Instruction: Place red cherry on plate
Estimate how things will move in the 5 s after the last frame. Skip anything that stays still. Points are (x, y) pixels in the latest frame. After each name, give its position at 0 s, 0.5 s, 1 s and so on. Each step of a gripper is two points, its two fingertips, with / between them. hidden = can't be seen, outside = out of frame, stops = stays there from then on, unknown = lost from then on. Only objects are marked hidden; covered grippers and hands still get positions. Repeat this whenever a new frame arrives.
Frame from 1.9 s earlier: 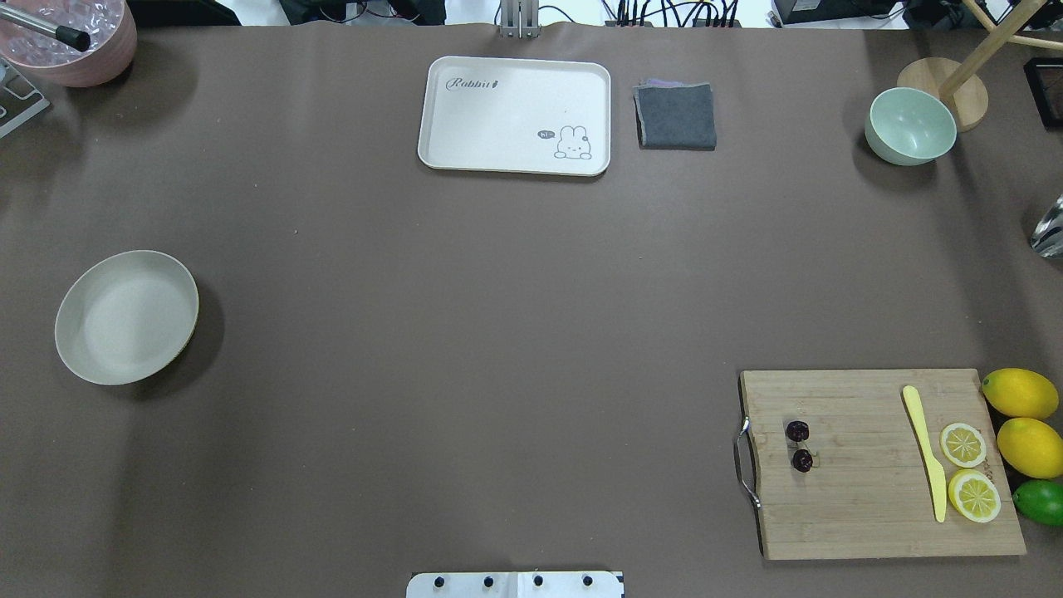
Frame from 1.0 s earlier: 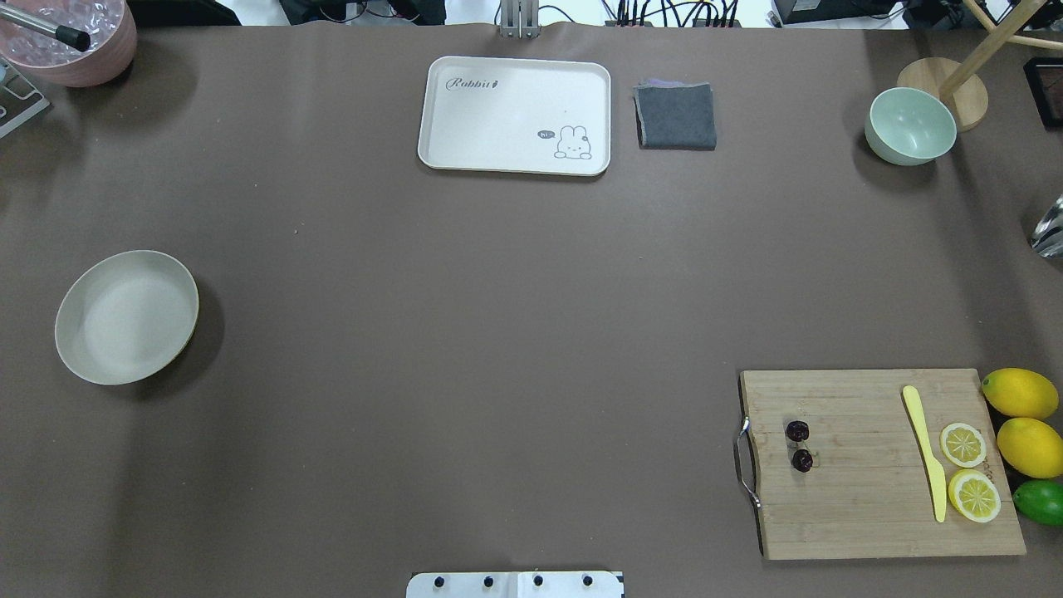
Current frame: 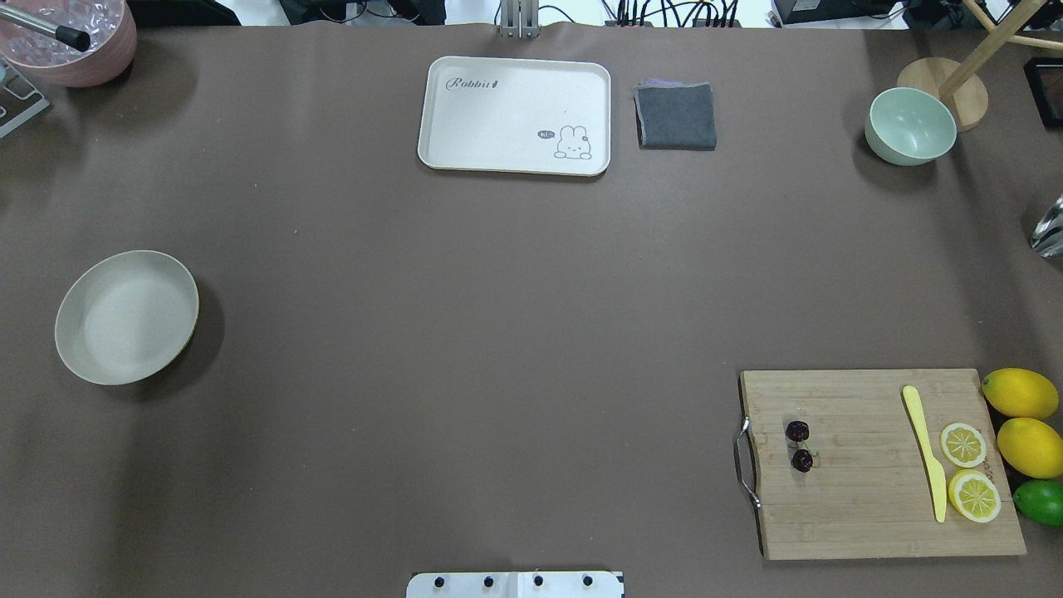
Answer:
round cream plate: (126, 317) (126, 317) (126, 317) (126, 317) (126, 317) (123, 318) (129, 330) (130, 343) (130, 336) (169, 281) (252, 239)
robot's left gripper: outside outside (7, 309)/(48, 319) (32, 317)/(69, 327) (39, 324)/(65, 332) (67, 335)/(82, 339) (80, 341)/(87, 343) (83, 355)/(89, 356) (63, 351)/(66, 351) (82, 312)/(85, 311) (183, 239)/(186, 238)

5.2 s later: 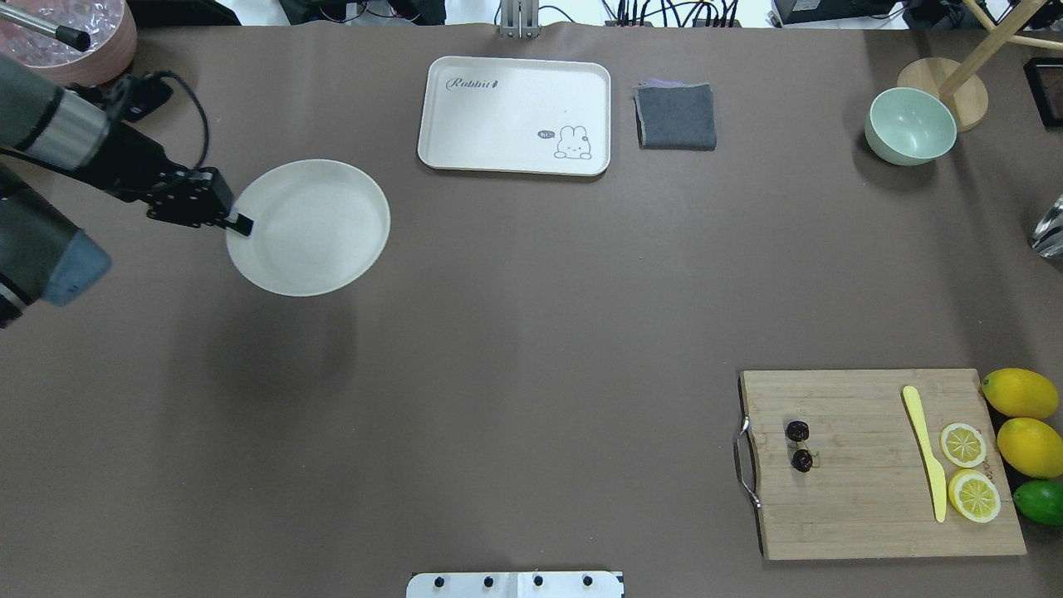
round cream plate: (307, 228) (426, 269) (479, 305) (486, 310) (493, 314) stops
robot's left gripper: (243, 243)/(246, 242) (371, 282)/(375, 281) (416, 316)/(420, 315) (430, 324)/(435, 323) (399, 310)/(432, 300) (229, 261)/(272, 246) (58, 257)/(99, 251) outside outside outside outside
robot's right gripper: outside outside outside outside outside outside outside outside outside (998, 259)/outside (828, 333)/(902, 322)

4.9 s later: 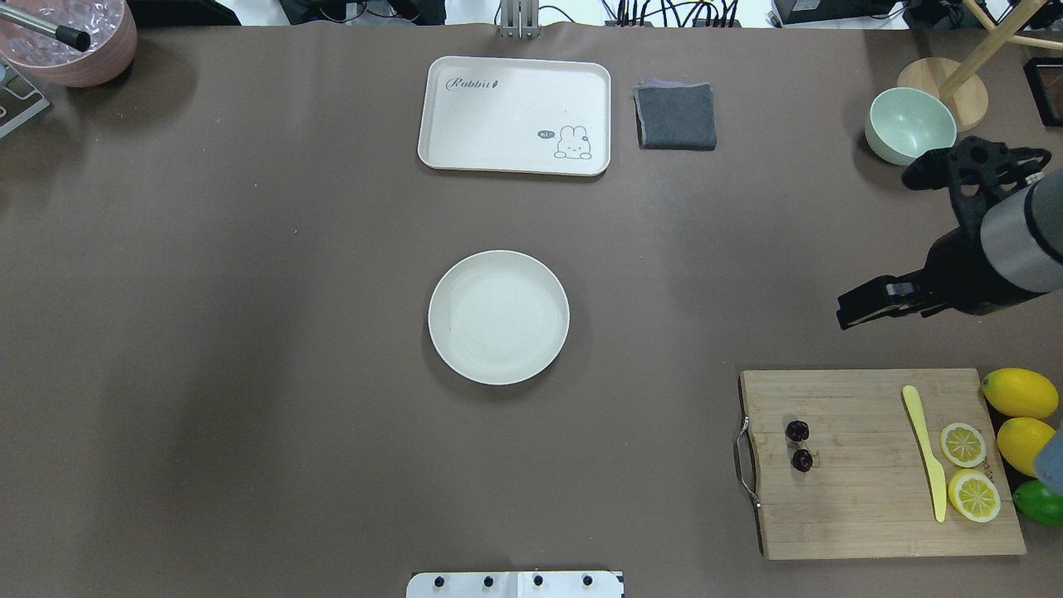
pair of dark red cherries: (799, 445) (799, 445) (799, 445) (799, 445) (799, 445) (799, 445) (799, 445) (801, 444) (812, 431) (818, 357) (823, 246)
robot's right gripper: (844, 320)/(918, 308) (784, 385)/(859, 376) (778, 416)/(848, 407) (788, 422)/(850, 414) (784, 440)/(845, 434) (783, 453)/(839, 447) (797, 461)/(835, 457) (815, 464)/(816, 464) (817, 459)/(818, 459) (860, 387)/(862, 387) (859, 262)/(861, 262)

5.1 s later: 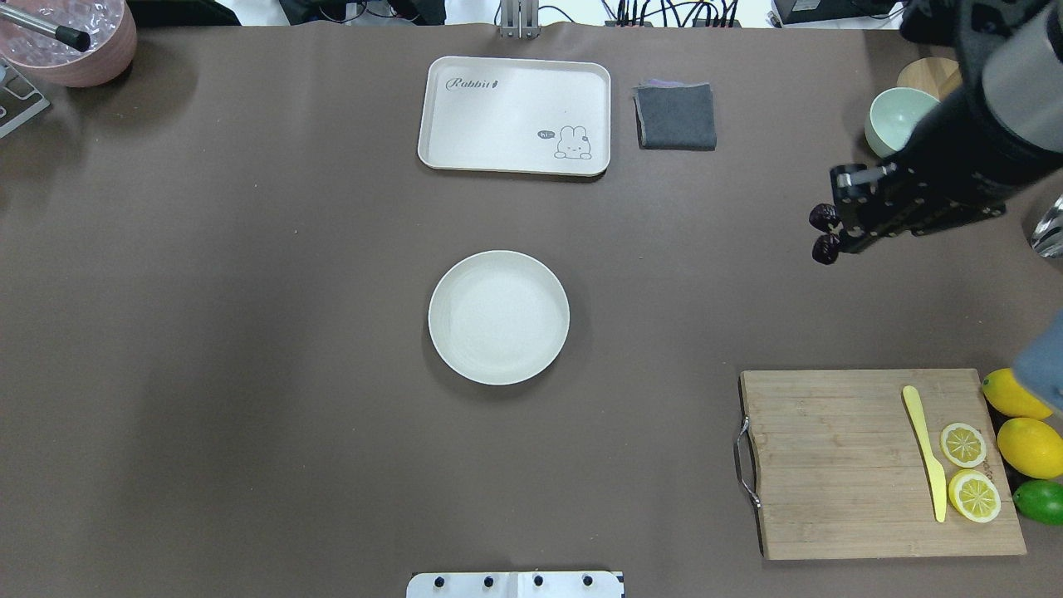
pair of dark red cherries: (824, 233) hidden hidden hidden hidden hidden hidden hidden (490, 321) stops
robot's right gripper: (847, 248)/(849, 248) (698, 180)/(700, 180) (569, 216)/(570, 216) (521, 264)/(522, 264) (509, 326)/(511, 326) (505, 338)/(506, 338) (480, 326)/(508, 328) (475, 282)/(548, 288) (674, 207)/(756, 203) (909, 169)/(987, 152) outside

